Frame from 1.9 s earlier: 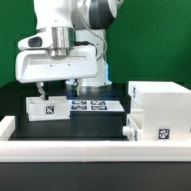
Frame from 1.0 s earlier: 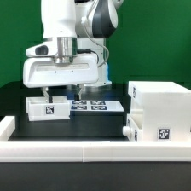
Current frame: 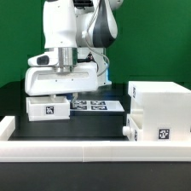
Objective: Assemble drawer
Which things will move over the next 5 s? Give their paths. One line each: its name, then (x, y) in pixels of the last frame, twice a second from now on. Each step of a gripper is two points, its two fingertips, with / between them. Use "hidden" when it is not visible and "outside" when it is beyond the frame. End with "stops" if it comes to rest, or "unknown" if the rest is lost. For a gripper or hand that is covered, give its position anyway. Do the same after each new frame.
white drawer with knob: (48, 108) (49, 109) (68, 105) (80, 105) (86, 107) (94, 107) (99, 107) (103, 107) (105, 108) (107, 108) (110, 109)
gripper: (55, 110)/(70, 109) (63, 110)/(65, 110) (82, 105)/(83, 105) (91, 106)/(92, 105) (91, 107)/(92, 106) (91, 108)/(91, 107) (93, 106)/(93, 105) (93, 106)/(93, 105) (95, 106)/(95, 106) (99, 106)/(99, 106) (100, 107)/(100, 107)

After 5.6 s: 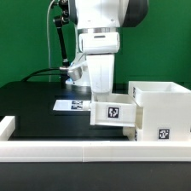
white drawer with knob: (113, 110) (117, 111) (119, 111) (119, 111) (119, 111) (119, 111) (119, 111) (118, 111) stops
gripper: (102, 108)/(102, 107) (106, 109)/(106, 108) (109, 109)/(109, 108) (109, 109)/(109, 108) (109, 109)/(109, 109) (108, 109)/(108, 109) (108, 109)/(108, 109) (107, 109)/(107, 109) (107, 109)/(107, 108) (105, 109)/(105, 109) (105, 110)/(105, 109)

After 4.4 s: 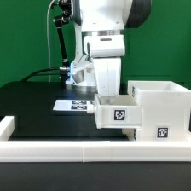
white drawer with knob: (117, 112) (117, 112) (118, 112) (118, 112) (121, 112) (123, 112) stops
gripper: (105, 109)/(105, 109) (105, 110)/(105, 109) (106, 110)/(106, 109) (107, 110)/(106, 110) (109, 110)/(109, 110) (110, 110)/(110, 110) (111, 111)/(110, 109) (114, 106)/(111, 100) (97, 85)/(95, 80) (85, 95)/(84, 88) (81, 114)/(82, 105)

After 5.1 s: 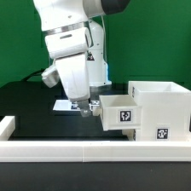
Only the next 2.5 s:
white drawer with knob: (122, 113) (122, 113) (130, 111) (141, 112) (150, 112) (156, 111)
gripper: (85, 115)/(85, 105) (94, 116)/(92, 106) (104, 115)/(101, 106) (119, 115)/(113, 106) (126, 118)/(120, 108) (123, 117)/(118, 107)

